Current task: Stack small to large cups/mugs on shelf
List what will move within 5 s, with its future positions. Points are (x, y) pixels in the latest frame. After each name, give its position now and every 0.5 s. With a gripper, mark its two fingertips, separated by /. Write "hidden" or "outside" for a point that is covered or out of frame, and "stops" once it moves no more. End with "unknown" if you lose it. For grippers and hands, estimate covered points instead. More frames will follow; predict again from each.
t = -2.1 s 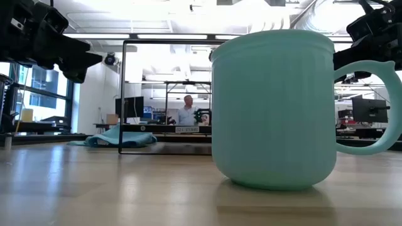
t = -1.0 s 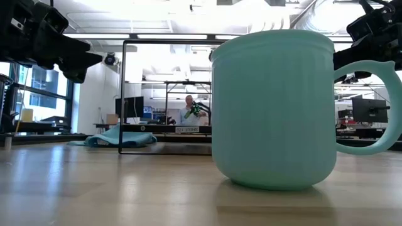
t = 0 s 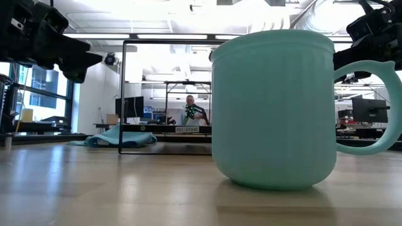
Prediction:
robot's left gripper: (105, 60)/(95, 51) (104, 58)/(95, 42) (105, 55)/(96, 39) (104, 56)/(96, 38) (104, 58)/(97, 39) (103, 57)/(96, 37) (96, 39)/(87, 15) (87, 15)/outside (100, 38)/(90, 16) (100, 46)/(91, 24) (105, 66)/(100, 49)
robot's right gripper: (319, 62)/(309, 69) (319, 63)/(309, 69) (315, 66)/(307, 72) (315, 66)/(306, 72) (312, 43)/(305, 57) (311, 40)/(306, 58) (311, 40)/(306, 59) (311, 43)/(306, 62) (311, 44)/(306, 62) (311, 56)/(308, 74) (309, 58)/(307, 75)

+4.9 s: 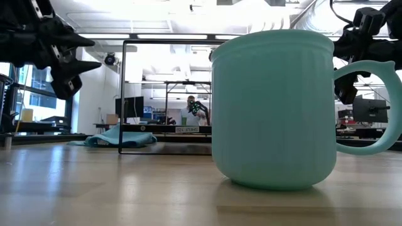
robot's left gripper: (104, 66)/(99, 48) (106, 66)/(101, 49) (106, 66)/(101, 49) (108, 66)/(104, 49) (108, 66)/(104, 50) (109, 66)/(105, 50) (109, 66)/(105, 50) (104, 29)/(93, 9) outside outside outside
robot's right gripper: (309, 58)/(307, 75) (309, 58)/(306, 75) (308, 60)/(305, 76) (307, 59)/(305, 75) (307, 59)/(305, 75) (307, 59)/(305, 75) (307, 60)/(305, 76) (309, 35)/(303, 52) (318, 7)/(309, 25) (316, 13)/(307, 29) (316, 14)/(307, 30)

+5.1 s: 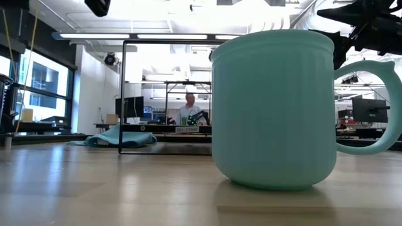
mint green mug: (279, 109) (279, 109) (279, 109) (279, 109) (279, 109) (279, 109) (279, 109) (280, 109) (283, 107) (284, 97) (285, 87)
robot's left gripper: outside outside outside outside outside (243, 37)/(276, 2) (217, 73)/(249, 50) (223, 78)/(255, 55) (240, 95)/(276, 70) (235, 100)/(266, 80) (246, 92)/(248, 91)
robot's right gripper: (315, 15)/(307, 31) (315, 17)/(306, 34) (312, 29)/(305, 46) (318, 37)/(310, 56) (321, 30)/(311, 49) (321, 32)/(311, 51) stops

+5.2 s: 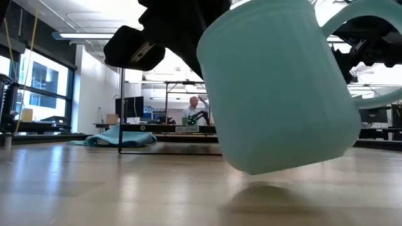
mint green mug: (285, 83) (262, 42) (239, 0) (224, 22) (208, 44) (194, 64) (198, 79) (202, 91) (199, 94) (193, 97) (194, 103)
robot's left gripper: (243, 94)/(244, 93) (247, 23)/(248, 23) outside (208, 20)/(208, 20) (191, 46)/(191, 46) (179, 56)/(179, 56) (181, 70)/(181, 70) (186, 84)/(186, 84) (182, 86)/(182, 86) (177, 88)/(177, 88) (179, 93)/(179, 93)
robot's right gripper: (324, 34)/(313, 53) (324, 37)/(313, 56) (325, 39)/(315, 59) (325, 42)/(316, 61) (325, 42)/(316, 63) (317, 47)/(310, 66) (315, 48)/(309, 67) (315, 49)/(309, 68) (316, 49)/(309, 67) (314, 53)/(308, 70) (313, 54)/(308, 71)

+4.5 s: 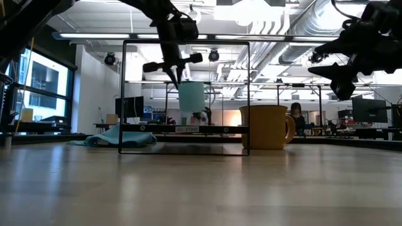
mint green mug: (193, 97) (194, 103) (195, 110) stops
robot's left gripper: (177, 88)/(177, 88) (179, 93)/(179, 93) (180, 100)/(180, 100) (180, 102)/(180, 102) (180, 103)/(180, 103) (180, 103)/(180, 103) (181, 103)/(181, 103) (181, 103)/(183, 103) (180, 103)/(184, 102) stops

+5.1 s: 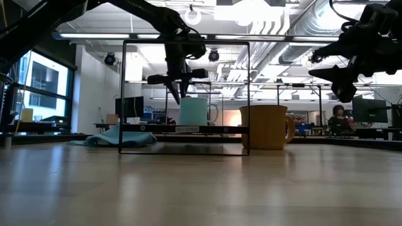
robot's left gripper: (178, 103)/(181, 103) (180, 103)/(181, 103) (183, 102)/(185, 102) (180, 103)/(182, 103) (181, 103)/(183, 102) (180, 103)/(184, 102) (181, 97)/(188, 96) (169, 77)/(177, 76) (175, 10)/(180, 4) outside outside

